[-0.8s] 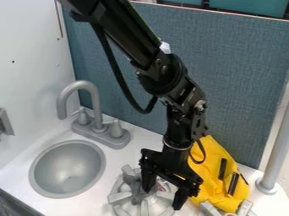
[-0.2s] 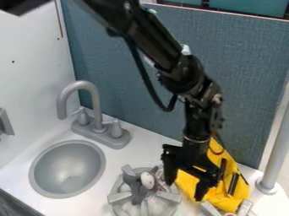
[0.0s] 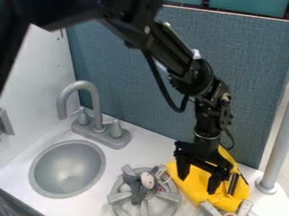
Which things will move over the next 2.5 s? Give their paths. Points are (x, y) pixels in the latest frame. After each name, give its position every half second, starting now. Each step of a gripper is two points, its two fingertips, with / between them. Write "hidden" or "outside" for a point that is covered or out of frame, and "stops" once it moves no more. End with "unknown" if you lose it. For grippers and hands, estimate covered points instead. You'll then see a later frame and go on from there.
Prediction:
yellow cloth: (210, 177) (210, 176) (202, 172) (181, 164) (156, 157) (141, 152)
black robot gripper: (182, 179)/(211, 193) (190, 178)/(216, 191) (187, 173)/(210, 186) (165, 163)/(188, 174) (138, 155)/(163, 161) (121, 152)/(147, 152)

